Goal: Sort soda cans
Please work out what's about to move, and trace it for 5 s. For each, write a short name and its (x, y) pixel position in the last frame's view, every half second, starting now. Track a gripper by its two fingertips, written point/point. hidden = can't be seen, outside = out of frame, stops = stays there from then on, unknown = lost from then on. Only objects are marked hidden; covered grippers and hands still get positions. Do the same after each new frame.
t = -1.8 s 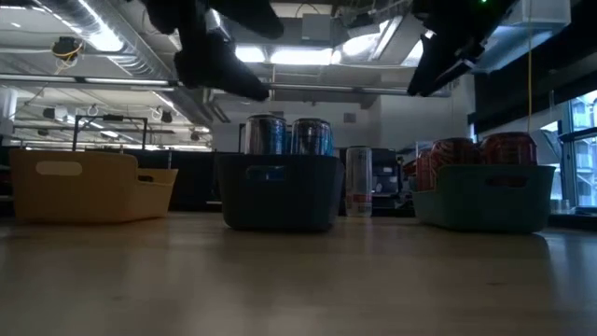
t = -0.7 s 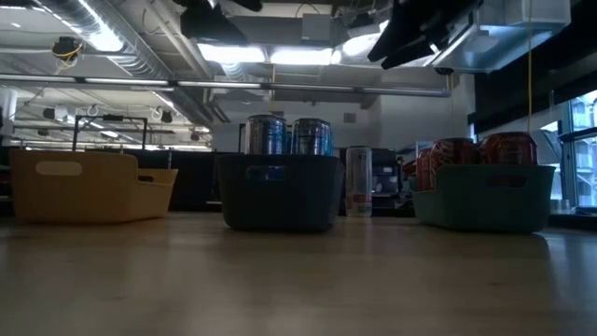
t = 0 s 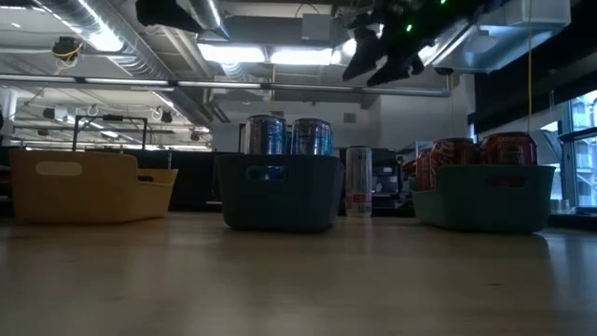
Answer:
slim silver soda can: (359, 182) (359, 182) (359, 182) (359, 182) (359, 182) (346, 169) (297, 115) (248, 90) (203, 87) (169, 122) (161, 151)
robot's left gripper: (202, 30)/outside (196, 36)/(203, 9) (196, 37)/(202, 11) (194, 40)/(199, 14) (194, 39)/(199, 15) (194, 39)/(199, 15) (194, 40)/(199, 17) (179, 31)/(186, 8) (170, 39)/(186, 24) (157, 32)/(174, 18) (155, 33)/(172, 18)
robot's right gripper: (343, 78)/(367, 85) (351, 93)/(375, 97) (341, 123)/(366, 128) (343, 147)/(369, 152) (342, 159)/(367, 163) (330, 143)/(345, 146) (287, 89)/(301, 97) (249, 52)/(263, 65) (212, 42)/(225, 58) (167, 69)/(184, 80) (153, 109)/(171, 118)

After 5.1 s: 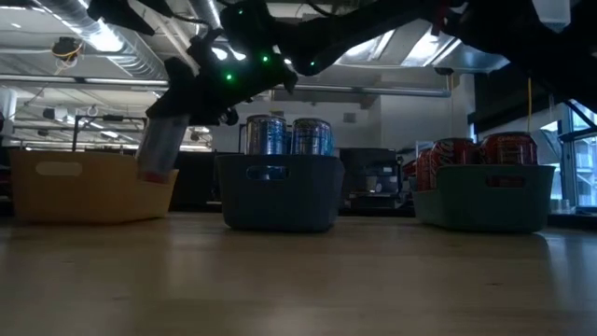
robot's left gripper: (155, 33)/(172, 18) (154, 36)/(172, 22) (152, 38)/(169, 25) (152, 38)/(169, 25) (155, 38)/(163, 20) (164, 13)/outside outside outside outside outside outside
robot's right gripper: (153, 111)/(171, 120) (153, 119)/(175, 128) (151, 117)/(173, 127) (153, 117)/(182, 128) (190, 53)/(210, 70) (278, 50)/(282, 68) (330, 84)/(331, 87) (329, 90)/(328, 91) (331, 88)/(329, 90) (330, 88)/(327, 89) (326, 85)/(324, 88)

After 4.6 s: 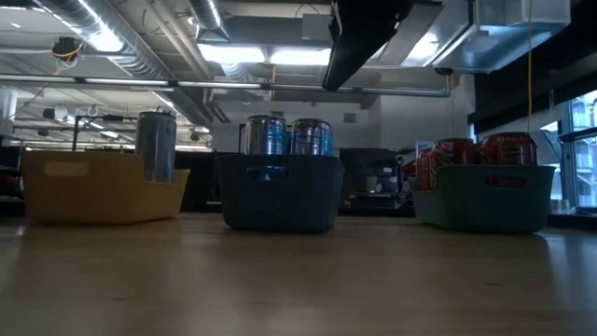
slim silver soda can: hidden hidden hidden hidden hidden hidden (93, 98) (102, 147) (120, 165) stops
robot's left gripper: outside outside outside outside outside (110, 30)/(119, 13) (79, 75)/(89, 67) (98, 123)/(108, 121) (110, 145)/(122, 144) (104, 142)/(118, 140) (126, 104)/(141, 95)
robot's right gripper: (329, 88)/(327, 89) (324, 84)/(322, 87) (325, 83)/(322, 87) (355, 97)/(345, 98) (378, 98)/(368, 96) (400, 67)/(388, 71) (406, 83)/(391, 79) (400, 124)/(396, 121) (396, 122)/(391, 121) stops

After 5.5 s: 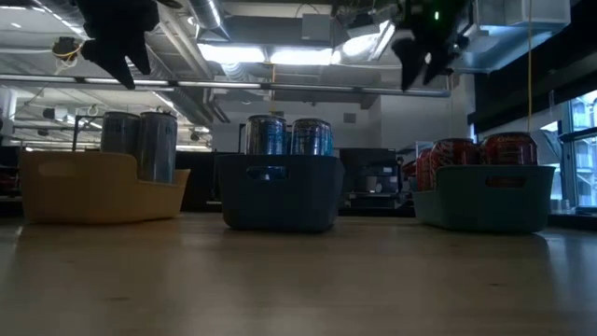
slim silver soda can: hidden hidden hidden hidden hidden hidden hidden (395, 116) (320, 63) (285, 39) (269, 34)
robot's left gripper: (133, 87)/(147, 75) (135, 87)/(149, 74) (136, 86)/(150, 74) (136, 86)/(150, 74) (136, 86)/(150, 74) (136, 86)/(150, 74) (137, 86)/(152, 73) (171, 72)/(179, 57) (223, 41)/(225, 27) (235, 31)/(235, 31) (235, 33)/(236, 33)
robot's right gripper: (402, 91)/(423, 85) (439, 113)/(465, 103) (444, 141)/(470, 133) (450, 159)/(474, 149) (457, 172)/(480, 161) (461, 173)/(480, 164) (449, 157)/(465, 152) (390, 102)/(403, 103) (320, 30)/(328, 45) outside/(294, 18) outside

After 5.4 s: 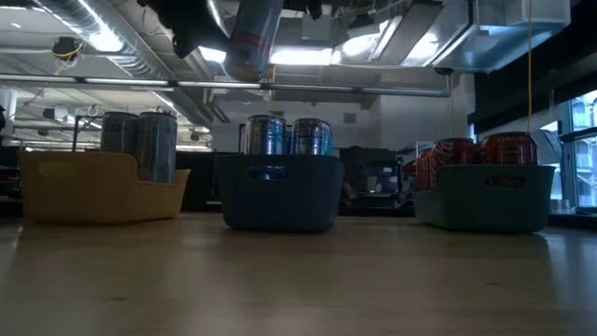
slim silver soda can: (256, 30) (218, 58) (182, 86) (151, 108) (119, 131) (116, 158) (116, 157) (115, 156) stops
robot's left gripper: (229, 48)/(229, 47) (181, 4)/(181, 4) outside (177, 3)/(177, 3) (178, 4)/(178, 3) (178, 4)/(178, 3) (178, 4)/(178, 3) (176, 7)/(176, 6) (174, 9)/(174, 9) (175, 12)/(175, 11) (180, 18)/(180, 17)
robot's right gripper: outside/(257, 3) outside/(233, 17) (175, 36)/(192, 53) (145, 46)/(166, 62) (114, 70)/(138, 83) (108, 105)/(135, 115) (103, 94)/(138, 109) (114, 62)/(146, 79) (137, 93)/(160, 104) (129, 153)/(130, 153) (121, 173)/(124, 173)

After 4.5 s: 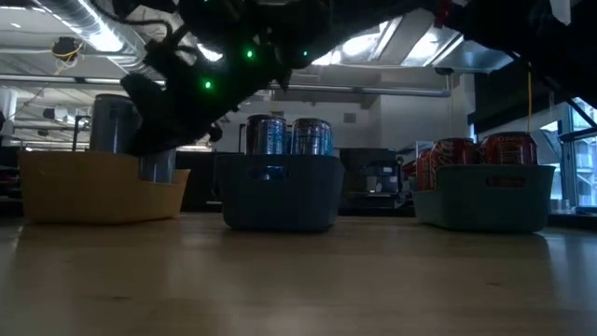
robot's left gripper: (175, 11)/(175, 11) (179, 17)/(179, 16) (182, 21)/(182, 20) (182, 20)/(182, 20) (182, 20)/(182, 20) (182, 20)/(182, 20) (184, 18)/(184, 18) (180, 22)/(180, 22) (180, 22)/(180, 22) (181, 39)/(181, 38) (181, 39)/(182, 38)
robot's right gripper: (129, 150)/(131, 150) (122, 173)/(124, 173) (122, 154)/(124, 154) (212, 51)/(212, 52) outside outside outside outside outside outside outside

